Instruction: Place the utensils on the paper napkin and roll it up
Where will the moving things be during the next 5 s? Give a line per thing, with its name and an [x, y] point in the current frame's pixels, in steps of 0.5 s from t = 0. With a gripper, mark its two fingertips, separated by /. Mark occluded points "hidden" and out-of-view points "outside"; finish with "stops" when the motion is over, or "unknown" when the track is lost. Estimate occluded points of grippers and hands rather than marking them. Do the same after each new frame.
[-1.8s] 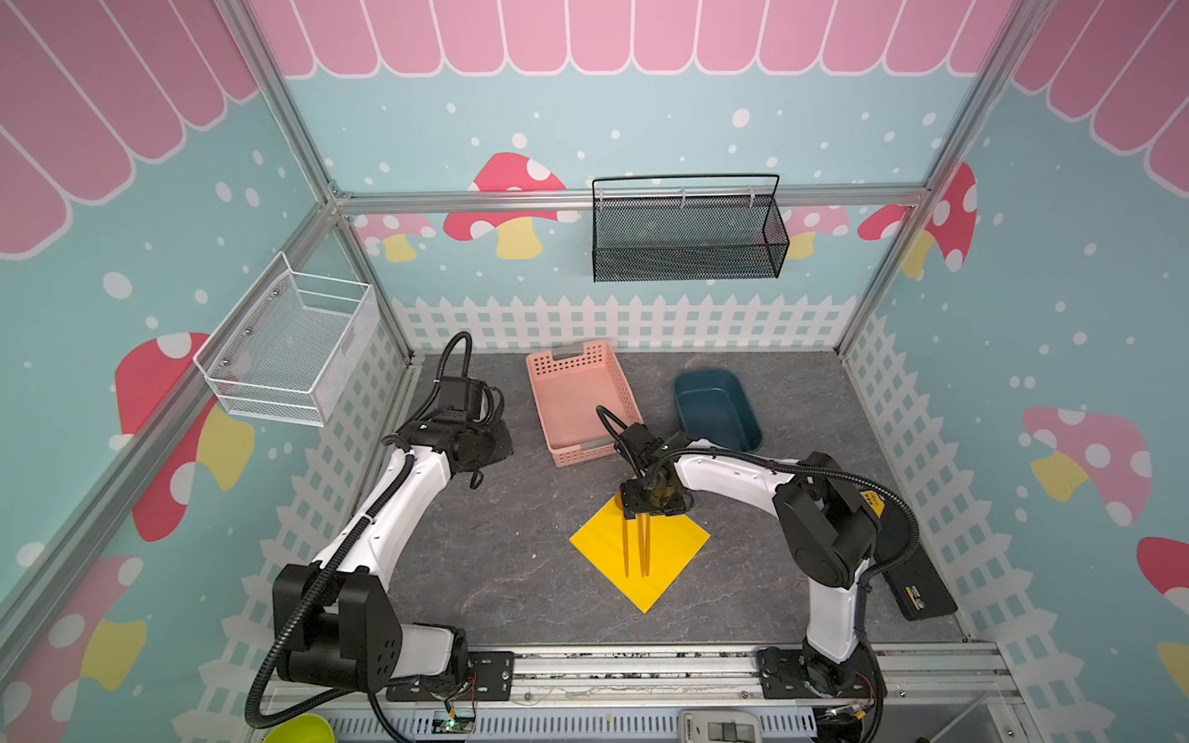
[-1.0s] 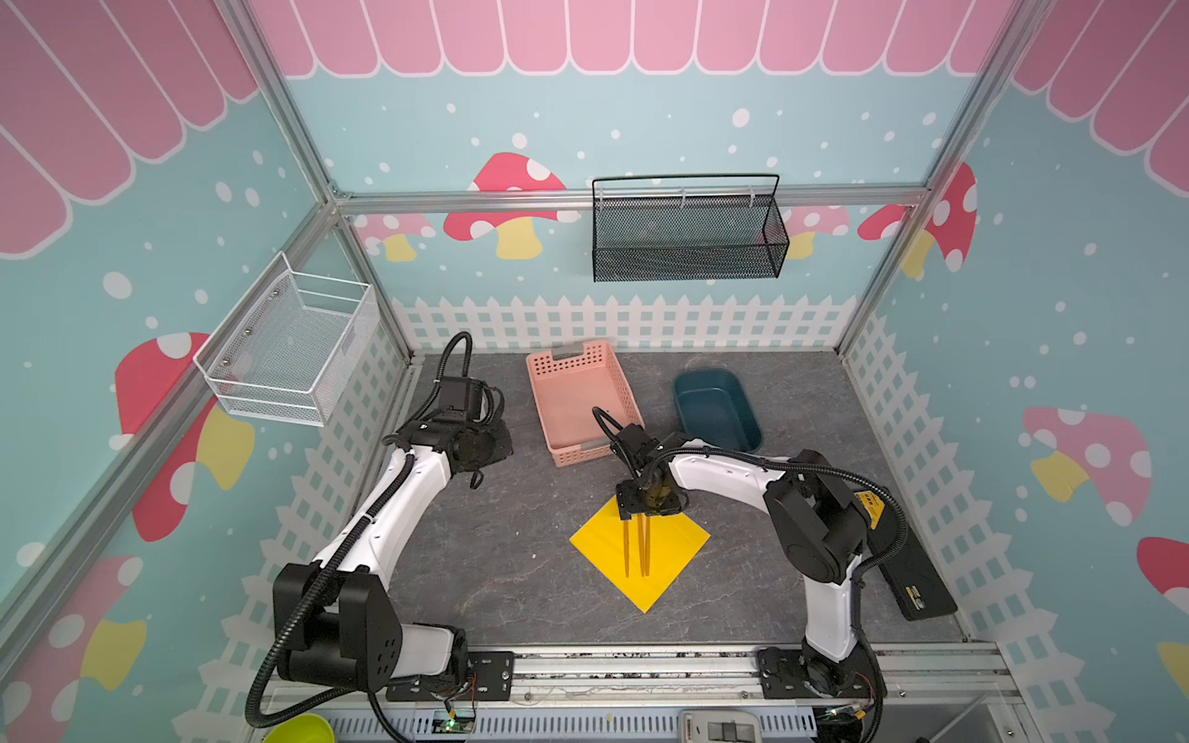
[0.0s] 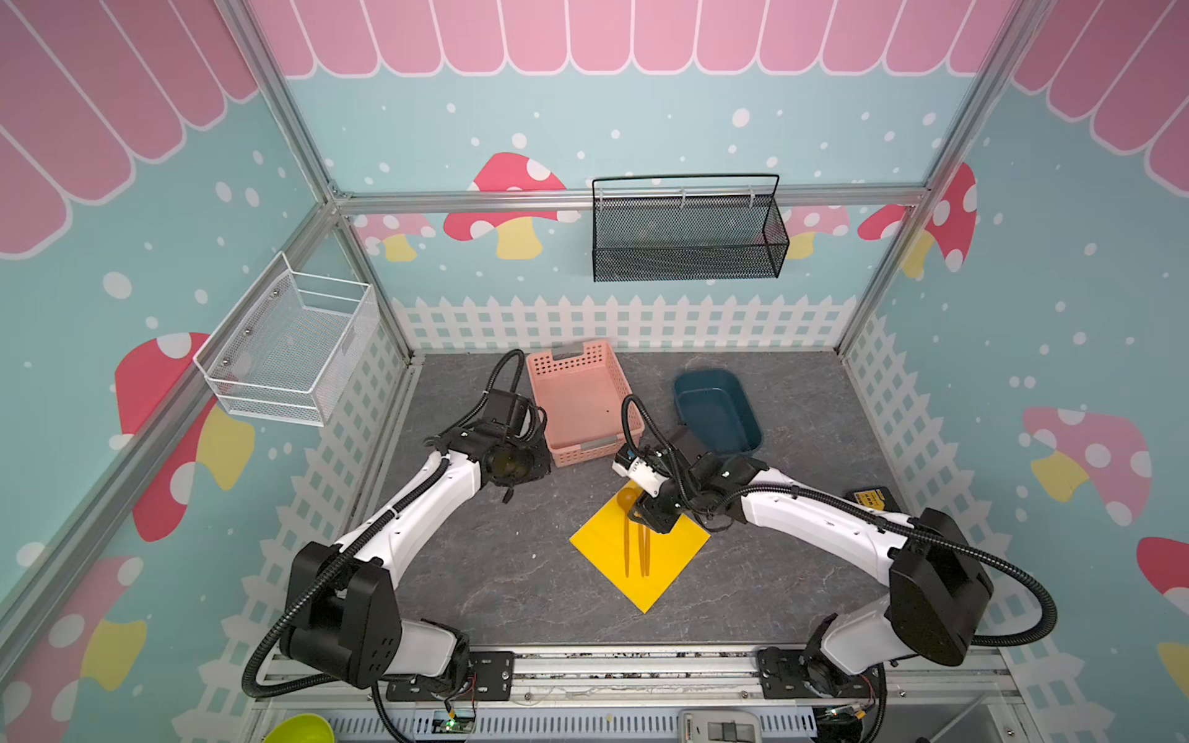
robot's left gripper: [541, 468]/[546, 467] [566, 507]/[570, 506] [567, 503]/[570, 502] [565, 502]/[568, 501] [563, 501]/[567, 500] [581, 515]/[583, 514] [594, 550]/[595, 550] stops
robot's right gripper: [629, 516]/[641, 503] [644, 609]/[643, 589] [647, 615]/[645, 597] [640, 609]/[640, 600] [641, 600]/[641, 593] [637, 596]/[637, 596] [630, 591]/[630, 591] [630, 577]/[630, 577] [628, 560]/[628, 560] stops

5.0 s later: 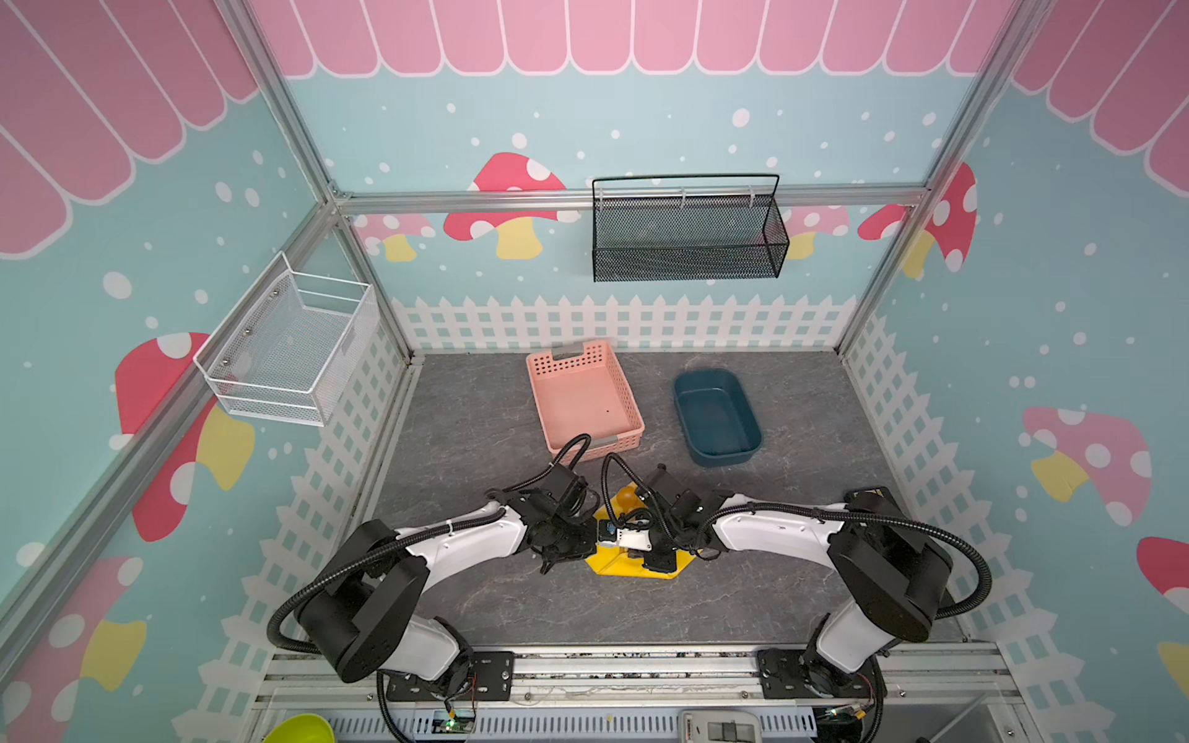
robot's left gripper: [594, 551]/[594, 551] [597, 576]/[597, 576] [611, 568]/[611, 568] stops
robot's right gripper: [630, 555]/[630, 555] [628, 553]/[628, 553] [629, 551]/[629, 551] [629, 551]/[629, 551] [624, 533]/[629, 526] [639, 559]/[639, 559] [640, 564]/[640, 564] [647, 571]/[647, 571] [646, 572]/[646, 572] [649, 572]/[649, 572] [658, 576]/[658, 576]

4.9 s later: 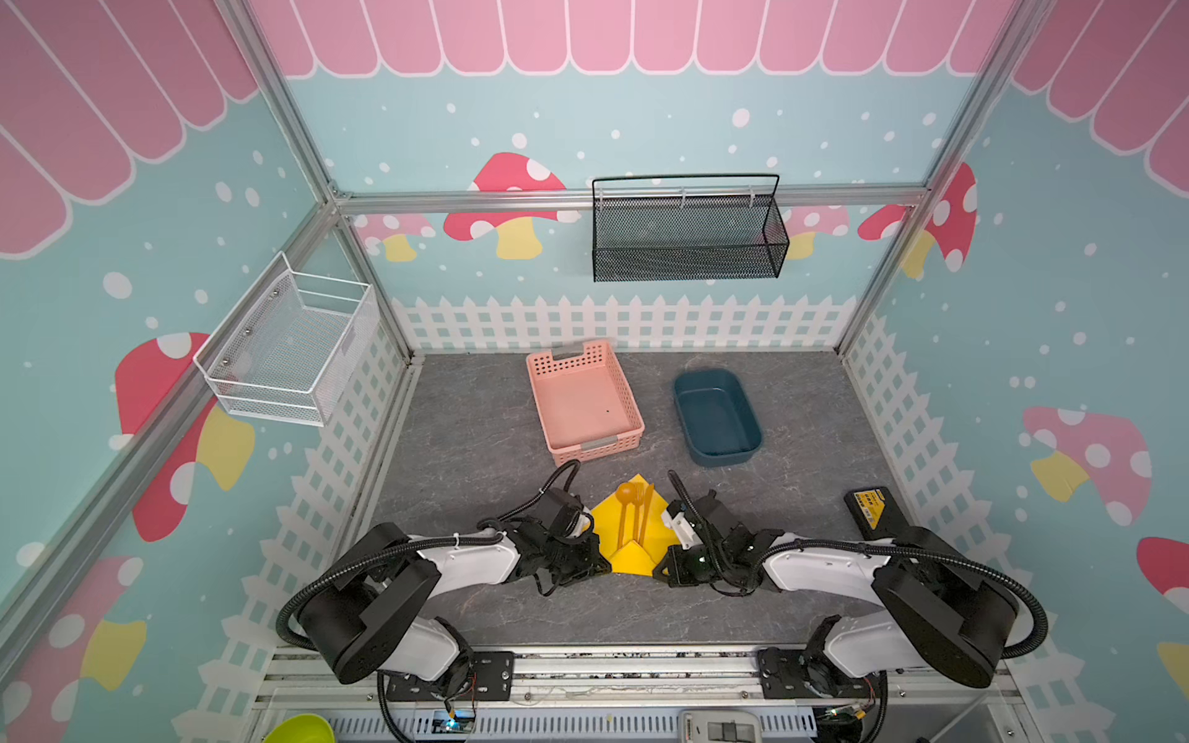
robot's left gripper: [609, 570]/[609, 570] [608, 570]/[609, 570] [608, 570]/[609, 570] [607, 570]/[607, 570] [607, 557]/[608, 557] [610, 566]/[611, 566] [612, 567]/[613, 567] [611, 568]/[611, 568] [591, 566]/[592, 566] [606, 544]/[606, 544] [631, 557]/[631, 556]

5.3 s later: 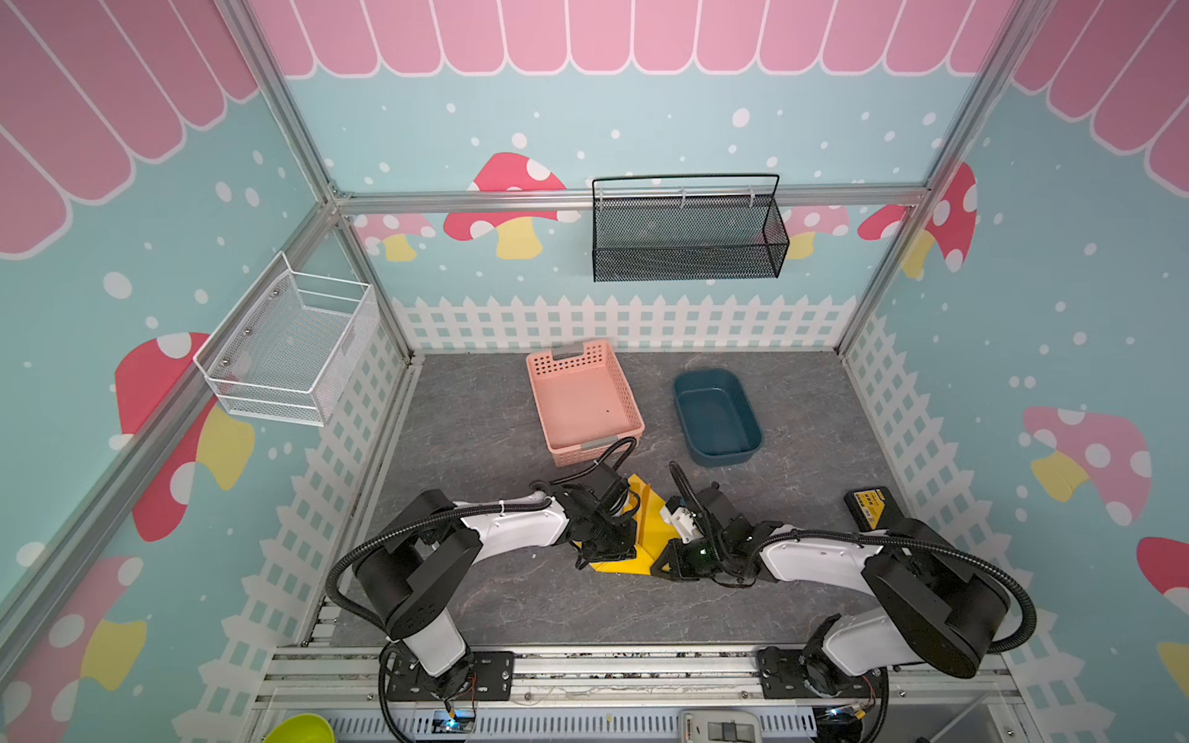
robot's right gripper: [652, 571]/[655, 572] [658, 558]/[659, 559] [650, 564]/[650, 564] [647, 567]/[647, 567] [646, 557]/[646, 557] [650, 558]/[650, 558] [677, 526]/[684, 529] [696, 530]/[709, 537] [687, 535]/[698, 542] [688, 532]/[698, 540] [696, 525]/[710, 533]

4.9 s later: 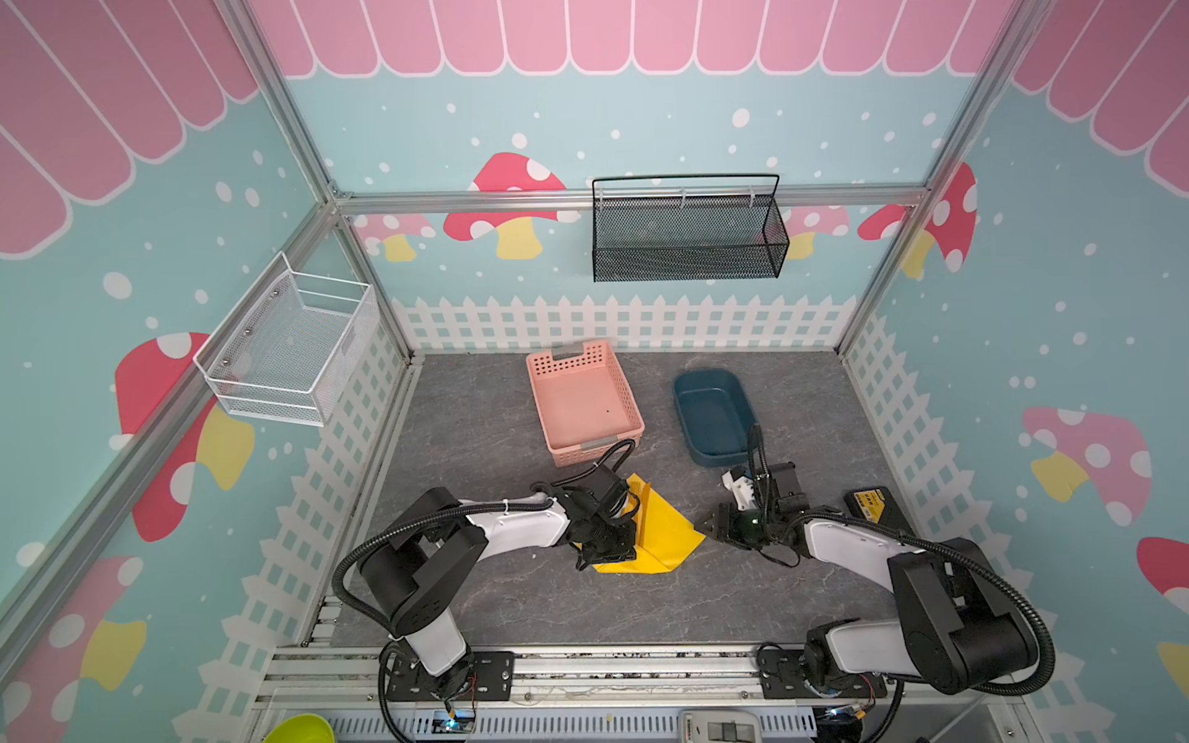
robot's left gripper: [634, 557]/[634, 557] [634, 557]/[634, 557] [634, 557]/[634, 557] [632, 557]/[632, 557] [631, 558]/[632, 558] [631, 558]/[632, 558] [631, 558]/[632, 558] [631, 558]/[632, 558] [625, 551]/[625, 551] [610, 564]/[610, 564] [609, 565]/[609, 565]
robot's right gripper: [697, 525]/[710, 533] [685, 531]/[695, 539] [682, 542]/[689, 554] [684, 527]/[691, 537] [692, 529]/[692, 529] [680, 519]/[680, 519] [655, 517]/[655, 517] [634, 521]/[634, 521] [626, 524]/[626, 524] [618, 522]/[618, 522] [609, 528]/[609, 528]

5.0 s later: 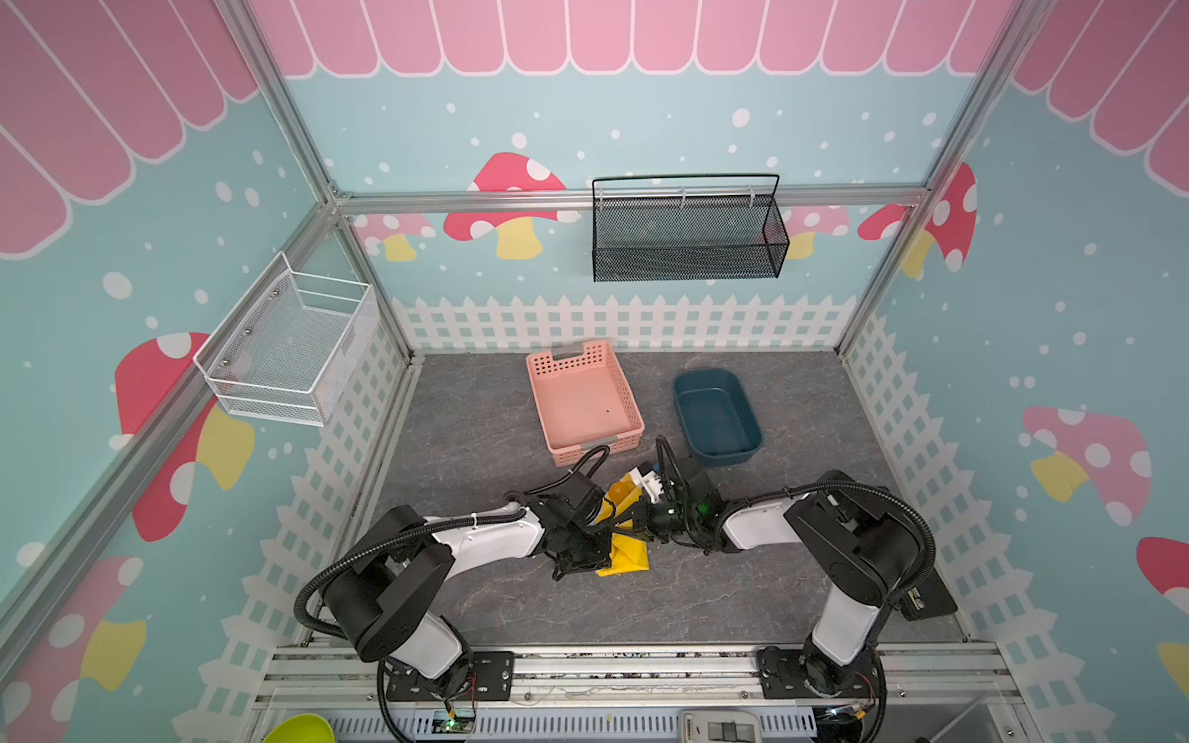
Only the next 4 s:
robot's left gripper: [609, 565]/[609, 565] [609, 565]/[609, 565] [609, 565]/[609, 565] [595, 552]/[596, 552] [587, 536]/[587, 536] [595, 535]/[596, 535] stops
robot's right gripper: [609, 528]/[609, 528] [604, 532]/[604, 532] [602, 537]/[602, 537] [601, 536]/[604, 539] [598, 534]/[603, 540] [601, 538]/[601, 538] [602, 538]/[602, 538] [627, 535]/[627, 535] [642, 555]/[642, 555]

